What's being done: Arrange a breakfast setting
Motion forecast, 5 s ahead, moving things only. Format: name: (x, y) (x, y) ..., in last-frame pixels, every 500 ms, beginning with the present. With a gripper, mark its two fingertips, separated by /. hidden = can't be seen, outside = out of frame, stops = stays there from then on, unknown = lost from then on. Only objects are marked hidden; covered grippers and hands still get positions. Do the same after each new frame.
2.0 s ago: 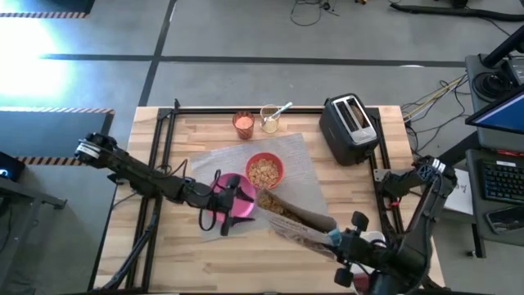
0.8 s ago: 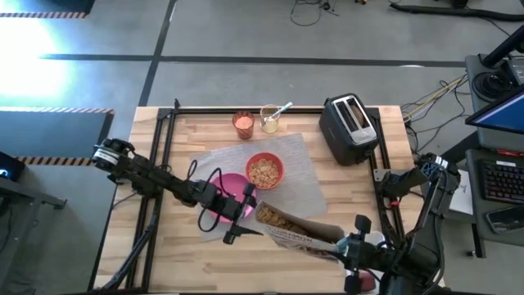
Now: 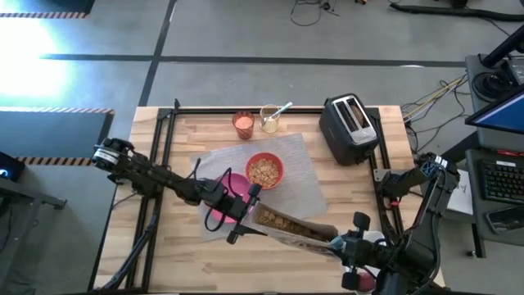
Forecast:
cereal bag: (294, 229) (296, 230) (295, 228) (298, 229) (300, 230) (301, 229) (305, 220) (307, 210) (310, 193) (299, 173) (282, 154)
robot's left gripper: (275, 221)/(268, 235) (276, 224)/(270, 237) (281, 220)/(275, 233) (284, 225)/(277, 238) (281, 230)/(280, 232) (283, 223)/(283, 224) (285, 211)/(285, 211) (284, 204)/(284, 204) (282, 182)/(282, 182) (271, 171)/(271, 171) (263, 162)/(263, 162)
robot's right gripper: (321, 240)/(323, 234) (320, 240)/(321, 234) (319, 241)/(321, 235) (319, 243)/(321, 237) (319, 245)/(320, 239) (317, 249)/(319, 239) (322, 249)/(325, 233) (330, 240)/(335, 226) (336, 236)/(340, 222) stops

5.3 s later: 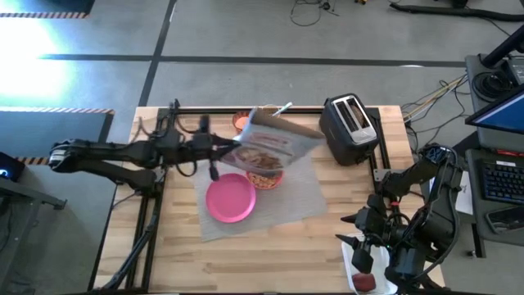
cereal bag: (272, 143) (237, 120) (216, 112) (200, 108) stops
robot's left gripper: (241, 142)/(241, 142) (211, 126)/(211, 126) (197, 123)/(197, 123) (184, 120)/(184, 120) (174, 125)/(174, 125) (183, 129)/(183, 129) (191, 137)/(191, 137) (190, 137)/(195, 139) (189, 142)/(199, 145) (184, 140)/(194, 142) (185, 135)/(195, 138)

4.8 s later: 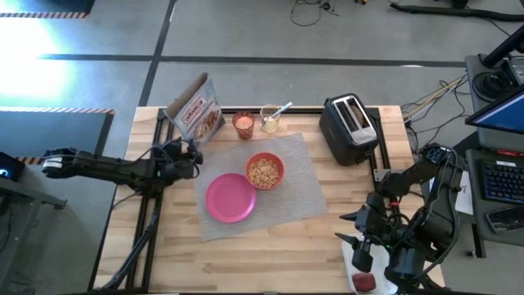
cereal bag: (196, 111) (199, 109) (208, 109) (205, 107) (192, 107) (184, 110) stops
robot's left gripper: (182, 137)/(192, 139) (187, 134)/(197, 137) (198, 138)/(201, 139) (198, 139)/(198, 139) (183, 140)/(183, 140) (173, 145)/(173, 145) (180, 148)/(180, 148) (178, 152)/(184, 154) (194, 159)/(198, 162) (214, 158)/(217, 161) (217, 157)/(220, 160)
robot's right gripper: (335, 233)/(339, 219) (335, 233)/(339, 219) (335, 233)/(339, 218) (335, 233)/(339, 218) (335, 233)/(339, 218) (335, 233)/(339, 219) (335, 233)/(339, 219) (335, 233)/(339, 219) (330, 227)/(335, 212) (310, 213)/(314, 206) (303, 198)/(303, 198)

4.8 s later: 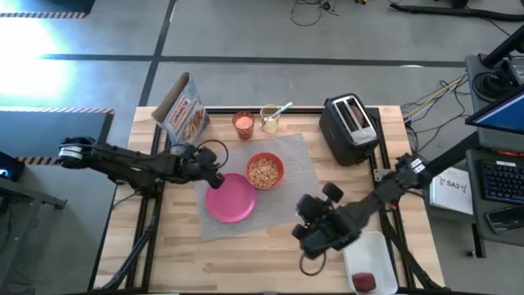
grey placemat: (256, 186) (256, 186) (256, 186) (256, 186) (259, 190) (262, 194) (268, 198) (280, 200) (283, 199) (281, 200) (277, 200)
pink plate: (230, 197) (230, 197) (230, 197) (230, 197) (232, 199) (234, 200) (239, 203) (251, 209) (254, 211) (251, 209) (248, 208)
red bowl of cereal: (264, 170) (264, 170) (264, 170) (264, 170) (268, 176) (272, 181) (279, 187) (289, 187) stops
robot's left gripper: (216, 160)/(219, 163) (217, 153)/(220, 156) (225, 154)/(227, 157) (227, 157)/(229, 160) (227, 156)/(229, 159) (226, 156)/(228, 159) (228, 160)/(230, 163) (234, 167)/(236, 169) stops
robot's right gripper: (305, 204)/(305, 204) (304, 192)/(304, 192) (305, 196)/(305, 196) (304, 191)/(304, 191) (302, 194)/(302, 194) (302, 206)/(302, 206) (311, 222)/(311, 222) (327, 216)/(327, 216) (328, 214)/(328, 214) (309, 220)/(309, 220) (303, 222)/(303, 222)

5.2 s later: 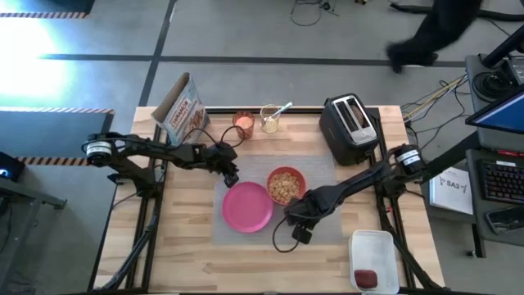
robot's left gripper: (236, 167)/(238, 170) (236, 167)/(238, 170) (255, 156)/(257, 159) (263, 153)/(263, 156) (269, 147)/(270, 152) stops
robot's right gripper: (303, 223)/(303, 223) (300, 217)/(300, 217) (302, 216)/(302, 216) (297, 210)/(298, 209) (308, 184)/(310, 182) (333, 141)/(341, 136) (359, 114)/(366, 112) (357, 113)/(363, 111) (358, 114)/(362, 112) (355, 112)/(358, 111) (354, 110)/(357, 109)

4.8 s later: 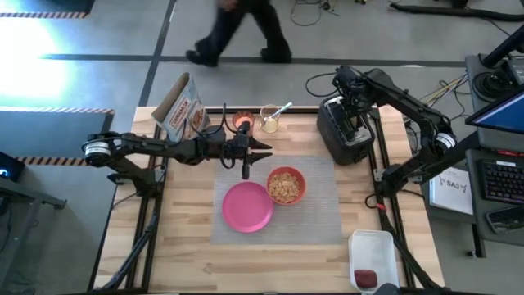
slice of toast: hidden (356, 116) (356, 116) (356, 116) (356, 116) (358, 114) (352, 110) (325, 123) (302, 162) (293, 187) (287, 198)
robot's left gripper: (272, 148)/(272, 153) (272, 148)/(272, 153) (272, 148)/(272, 153) (272, 146)/(272, 151) (272, 147)/(272, 151) (272, 146)/(272, 151) (272, 147)/(272, 151) (267, 181)/(265, 186) (278, 174)/(274, 182) (279, 174)/(273, 186) (280, 180)/(273, 192)
robot's right gripper: (354, 110)/(357, 109) (354, 109)/(360, 107) (354, 110)/(358, 108) (352, 112)/(355, 110) (354, 114)/(356, 114) (356, 109)/(356, 109) (361, 99)/(361, 99) (331, 114)/(332, 114) (310, 160)/(310, 160) (305, 192)/(305, 192) (297, 201)/(297, 201)

